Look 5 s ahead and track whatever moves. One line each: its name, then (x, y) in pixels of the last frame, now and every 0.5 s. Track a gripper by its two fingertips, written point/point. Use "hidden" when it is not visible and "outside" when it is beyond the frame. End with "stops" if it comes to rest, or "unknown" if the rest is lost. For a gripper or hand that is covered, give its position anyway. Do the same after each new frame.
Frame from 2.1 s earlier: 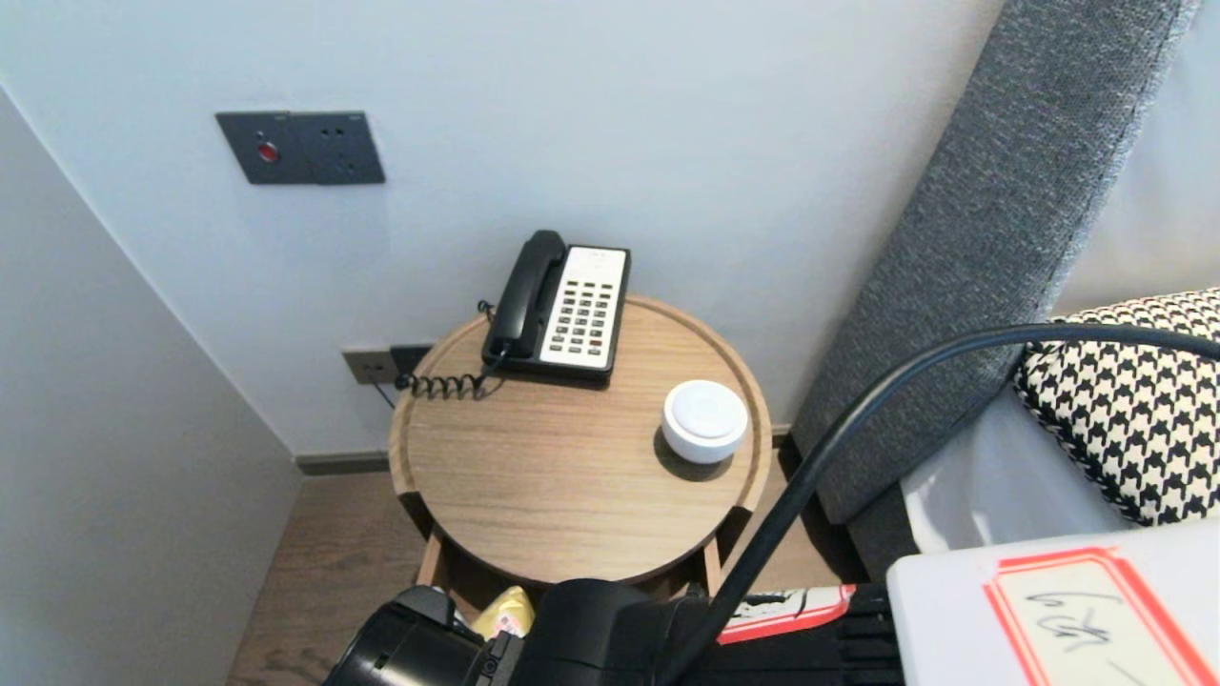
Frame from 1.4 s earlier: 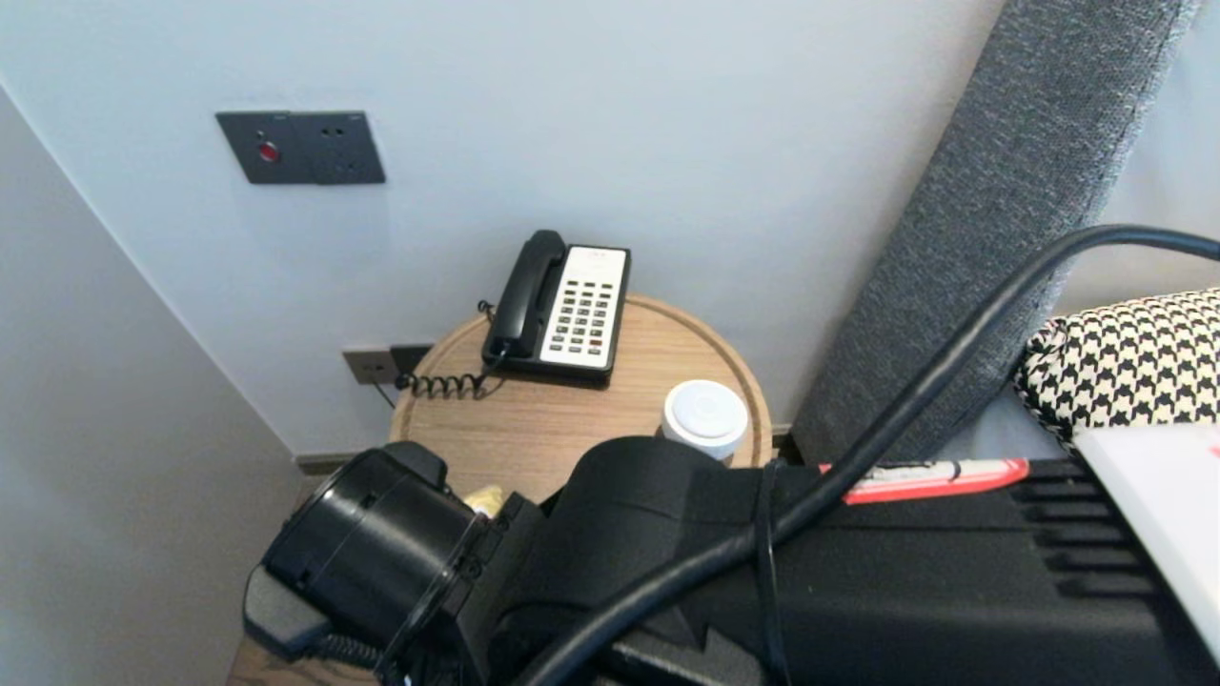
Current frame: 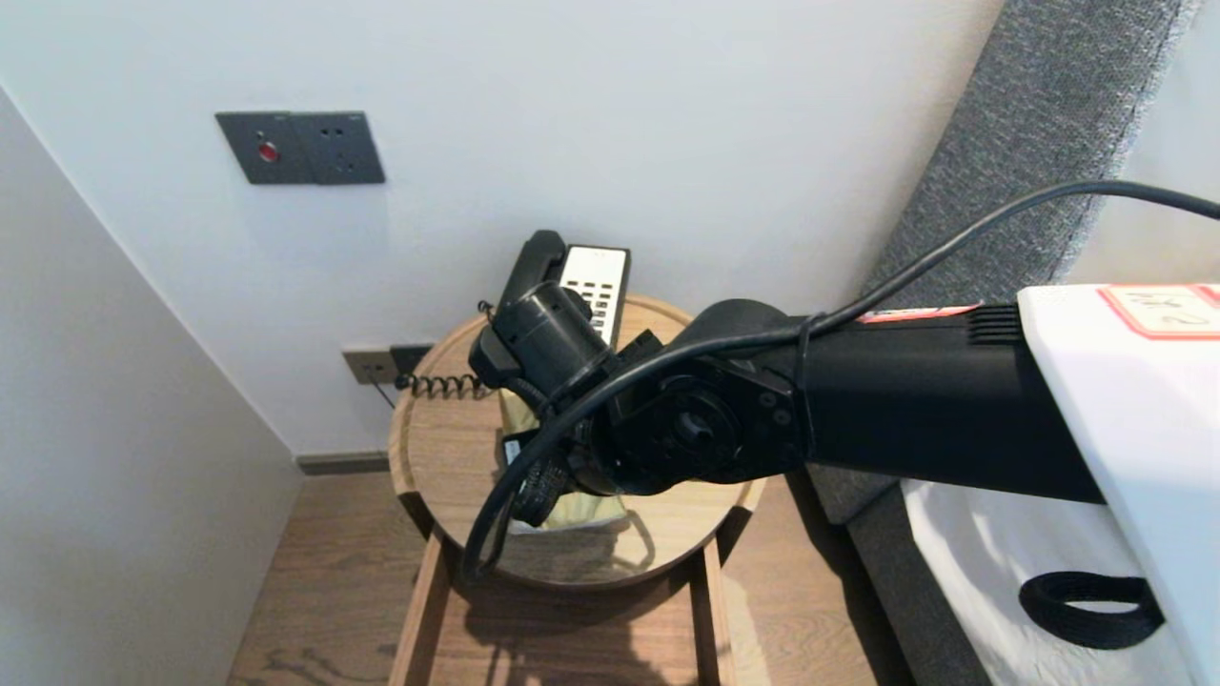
curved wooden drawer: (560, 663) (560, 663) (560, 663) (560, 663) (560, 663) (560, 663) (560, 663) (560, 663) (560, 663) (561, 660) (564, 605)
robot's right gripper: (518, 469)/(579, 450) (510, 472)/(589, 447) (493, 458)/(590, 429) (521, 391)/(607, 373) (606, 414)/(611, 413) (712, 604)/(716, 604) outside outside outside outside outside

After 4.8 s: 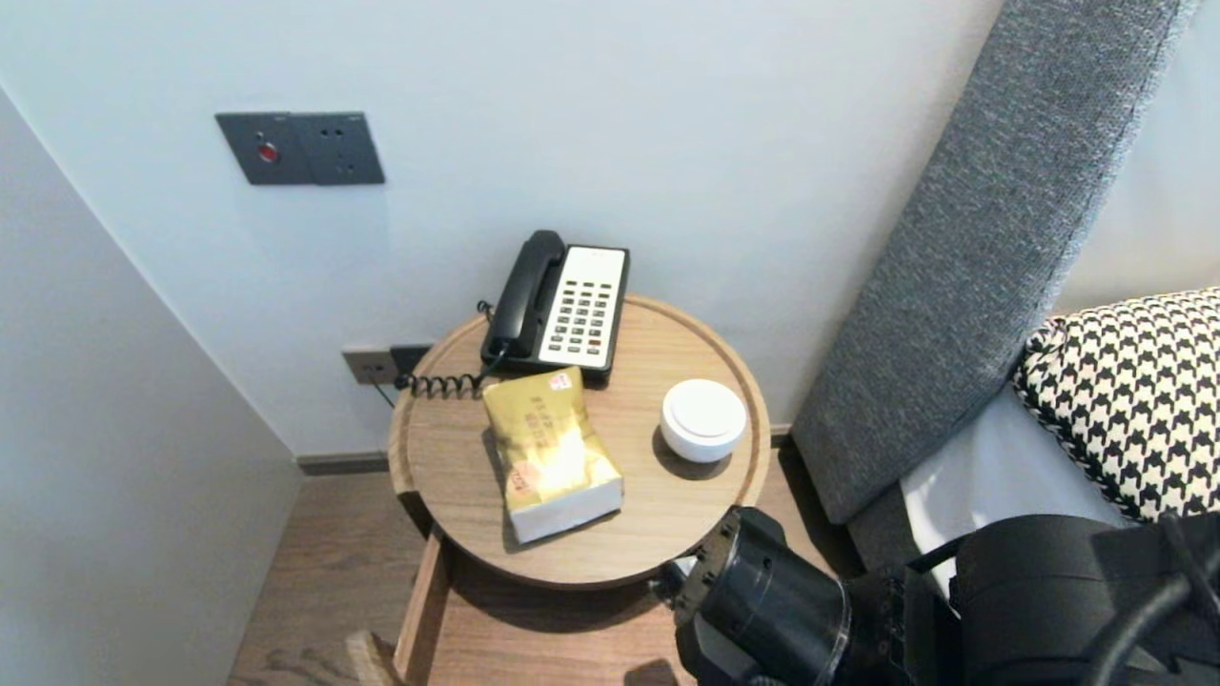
curved wooden drawer: (562, 629) (567, 570) (572, 516) (572, 506) stops
robot's right gripper: outside (675, 680)/(679, 678) (661, 616)/(664, 615) (664, 595)/(667, 594) (674, 589)/(677, 588) (723, 677)/(727, 675) (906, 630)/(910, 629) (1101, 613)/(1106, 614) outside outside outside

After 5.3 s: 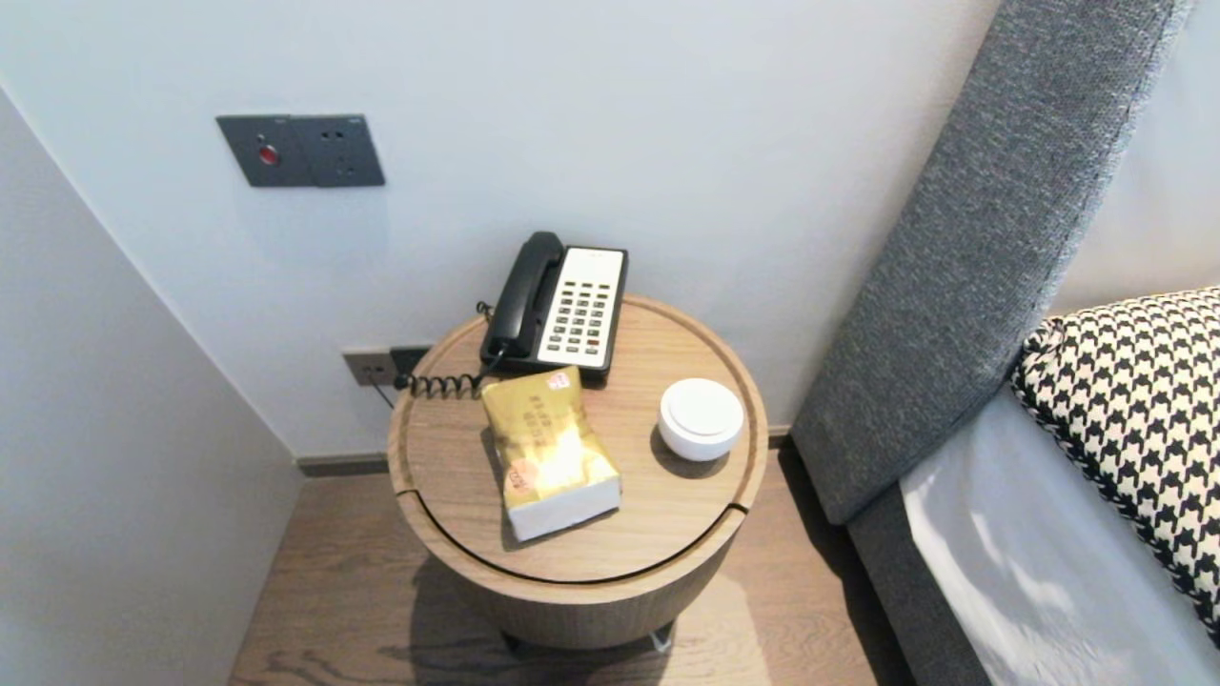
robot's left gripper: outside outside outside outside outside outside outside outside outside outside (23, 428)/(26, 428)

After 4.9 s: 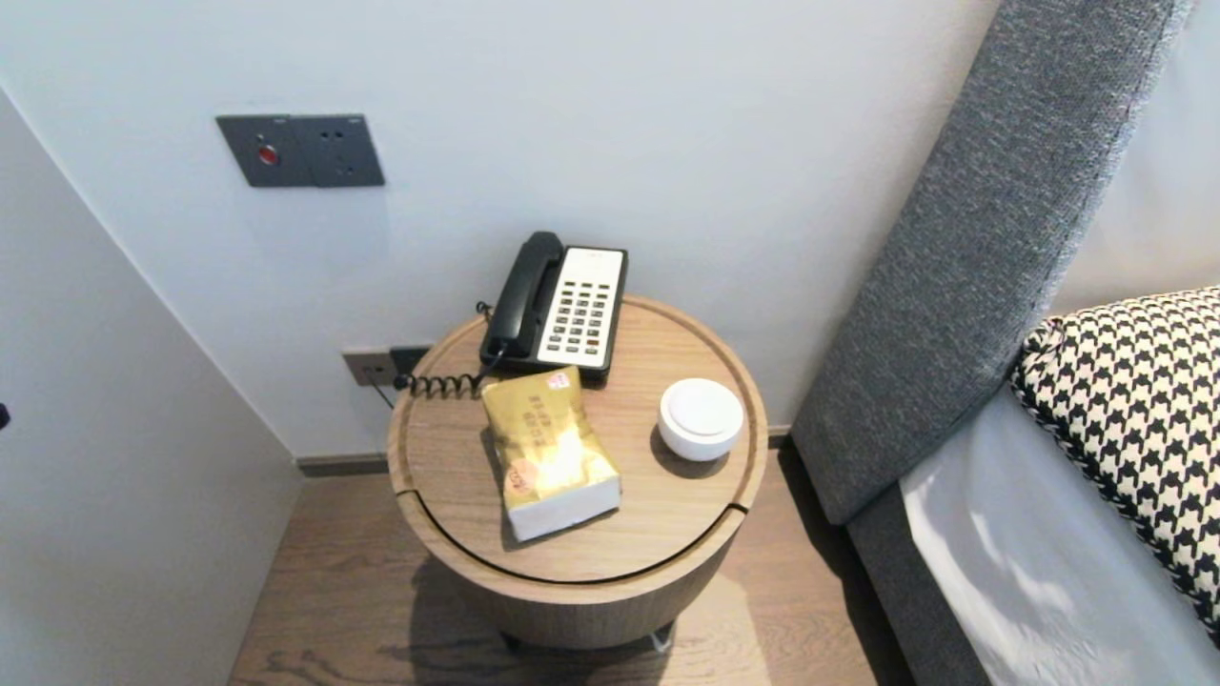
robot's left gripper: outside (73, 427)/(75, 427) (150, 433)/(152, 433) (210, 441)/(212, 441) (267, 450)/(269, 450) (278, 485)/(280, 485) (308, 476)/(310, 476) (355, 472)/(357, 472) (416, 485)/(417, 485) (437, 502)/(439, 502) (446, 515)/(448, 515)

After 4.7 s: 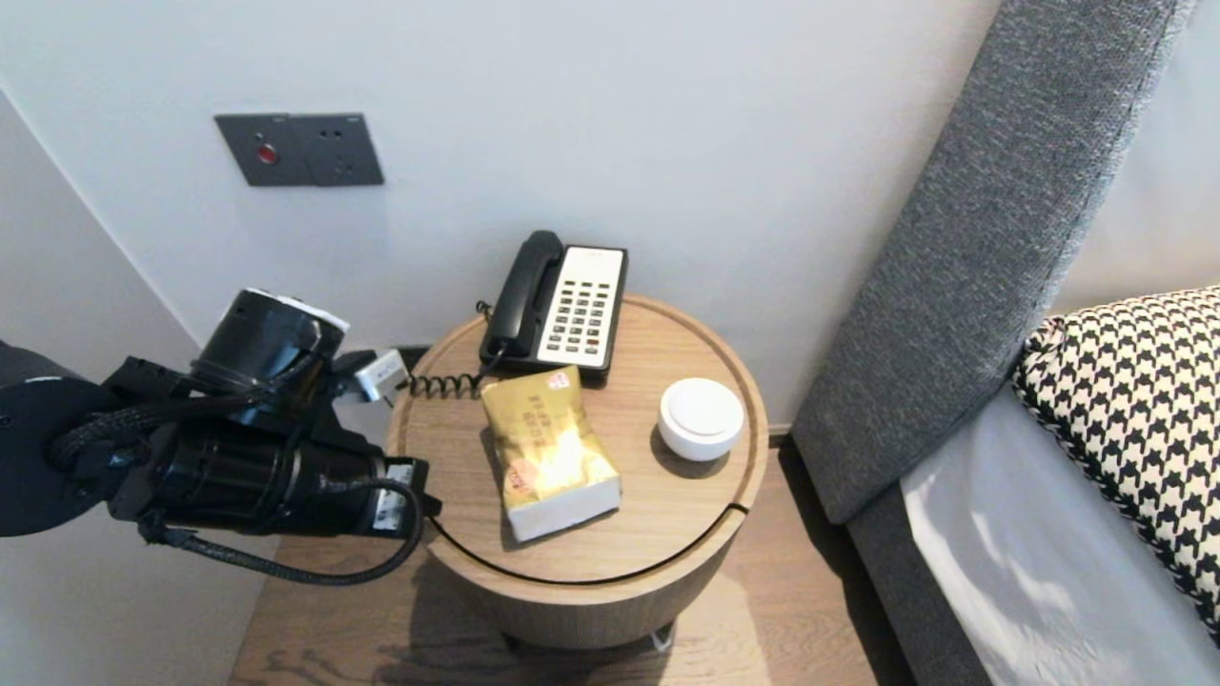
curved wooden drawer: (572, 503) (572, 503) (571, 522) (568, 561) (565, 603) (561, 652) (560, 666) stops
robot's left gripper: (439, 511)/(441, 511) (446, 519)/(447, 520) (437, 544)/(439, 544) (431, 577)/(432, 577) (424, 635)/(425, 635) outside outside (426, 678)/(428, 679) (441, 506)/(444, 506) (448, 469)/(495, 453) (463, 451)/(550, 418)

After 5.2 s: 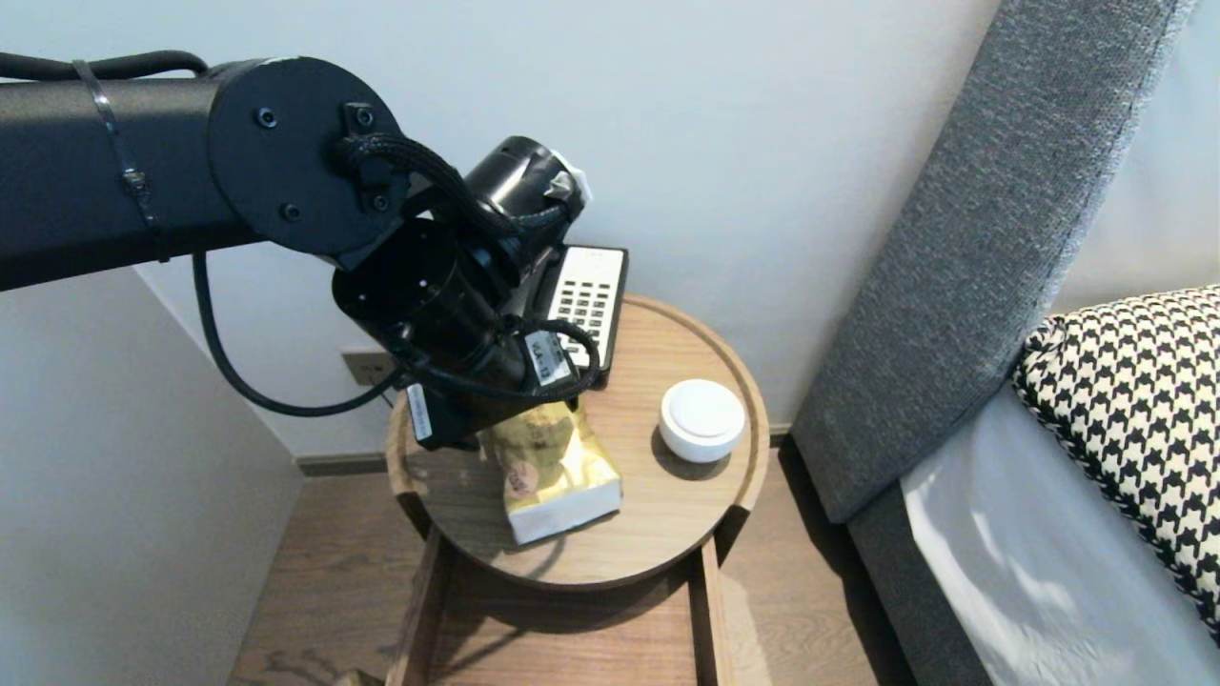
yellow tissue pack: (551, 455) (547, 455) (549, 455) (549, 455) (547, 458) (542, 467) (513, 499) (473, 556) (475, 619) (476, 682) (499, 682)
robot's left gripper: (479, 442)/(572, 405) (472, 446)/(569, 408) (479, 450)/(582, 413) (485, 447)/(590, 407) (489, 466)/(592, 430) (505, 476)/(578, 452) (502, 494)/(567, 471) (436, 583)/(522, 561) outside outside outside

